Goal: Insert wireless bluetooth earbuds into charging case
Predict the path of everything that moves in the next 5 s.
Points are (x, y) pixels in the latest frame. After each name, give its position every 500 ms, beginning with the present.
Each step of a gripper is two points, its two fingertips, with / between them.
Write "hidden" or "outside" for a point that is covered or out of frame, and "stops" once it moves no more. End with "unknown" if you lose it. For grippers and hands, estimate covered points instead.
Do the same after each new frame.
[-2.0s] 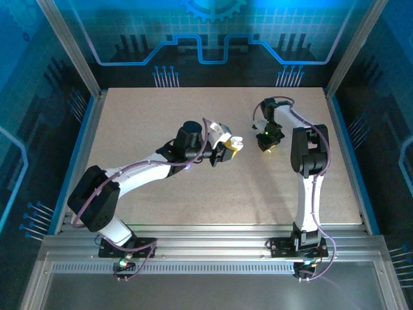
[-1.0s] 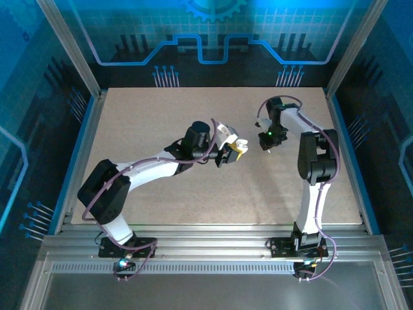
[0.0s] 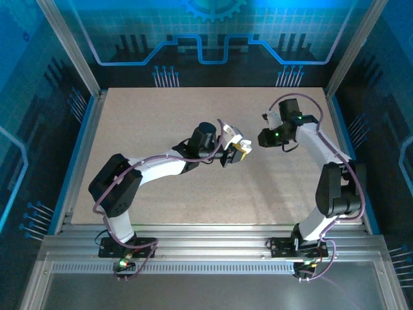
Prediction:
white round charging case: (245, 147) (245, 147) (247, 143) (247, 143) (248, 142) (247, 141) (247, 141) (246, 141) (247, 138) stops
white wireless earbud: hidden hidden hidden (254, 138) (252, 139) (250, 139) (249, 139) (248, 139) (249, 136) stops
robot's left gripper: (244, 150)/(246, 153) (244, 151)/(246, 154) (246, 147)/(248, 150) (247, 146)/(249, 149) (247, 145)/(249, 148) (247, 145)/(249, 148) (247, 145)/(249, 148) (247, 144)/(249, 147) (247, 142)/(249, 145) (246, 140)/(248, 143) (244, 139)/(246, 143)
robot's right gripper: (261, 143)/(264, 143) (260, 139)/(263, 139) (260, 139)/(262, 140) (258, 134)/(260, 135) (256, 136)/(258, 138) (254, 135)/(256, 136) (252, 136)/(254, 137) (251, 137)/(254, 139) (252, 135)/(257, 138) (260, 134)/(267, 136) (267, 137)/(276, 139)

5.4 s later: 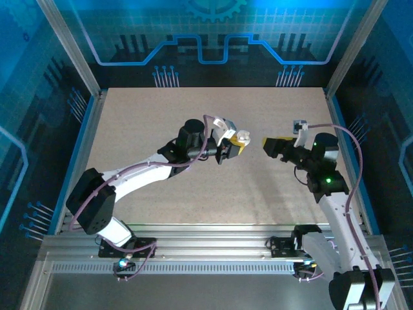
white round charging case: (243, 138) (241, 140) (241, 143) (241, 145) (241, 146) (241, 146) (242, 146) (243, 148) (243, 150) (243, 152) (243, 154)
white wireless earbud: (245, 136) (244, 138) (243, 141) (243, 143) (243, 144) (243, 144) (244, 145) (245, 147) hidden hidden hidden
robot's left gripper: (242, 142)/(244, 145) (240, 144)/(242, 148) (240, 148)/(241, 151) (241, 151)/(242, 155) (241, 150)/(242, 154) (241, 150)/(242, 154) (241, 150)/(242, 154) (241, 151)/(242, 155) (241, 152)/(242, 156) stops
robot's right gripper: (265, 138)/(277, 139) (262, 145)/(275, 142) (259, 158)/(271, 146) (253, 165)/(262, 150) (249, 161)/(256, 146) (243, 158)/(248, 144) (242, 158)/(245, 144) (244, 159)/(247, 146) (246, 158)/(248, 147) stops

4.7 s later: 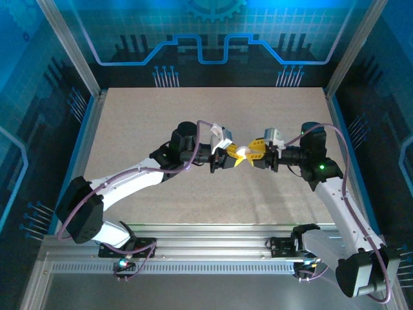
white round charging case: (243, 152) (243, 156) (243, 157) (242, 158) (242, 158) (242, 159) (234, 161) (222, 162) (209, 165) stops
robot's left gripper: (242, 153)/(243, 157) (242, 156)/(243, 160) (242, 158)/(243, 162) (242, 158)/(243, 163) (243, 158)/(243, 163) (216, 136)/(224, 155) (176, 126)/(195, 133) (149, 131)/(170, 132) (144, 136)/(166, 135) stops
robot's right gripper: (247, 155)/(248, 148) (246, 157)/(247, 150) (246, 159)/(246, 152) (245, 160)/(245, 152) (245, 158)/(245, 155) (245, 158)/(245, 155) (236, 160)/(237, 158) (223, 159)/(225, 158) (209, 162)/(211, 162) (205, 160)/(207, 160) (205, 160)/(213, 161)

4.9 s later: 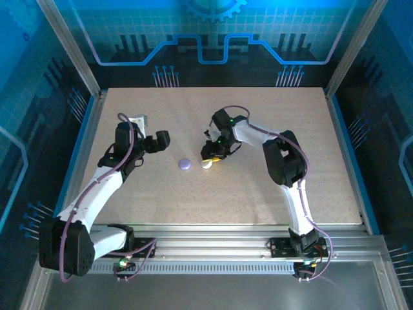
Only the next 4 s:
robot's left gripper: (143, 136)/(165, 135) (138, 136)/(161, 134) (127, 148)/(150, 144) (127, 154)/(150, 151) (134, 151)/(156, 152) (128, 143)/(150, 142) stops
robot's right gripper: (205, 160)/(212, 161) (208, 154)/(220, 154) (258, 141)/(280, 145) (279, 153)/(301, 156) (279, 147)/(301, 148) (279, 146)/(302, 146) (271, 147)/(293, 146) (267, 147)/(289, 145) (267, 147)/(288, 145)

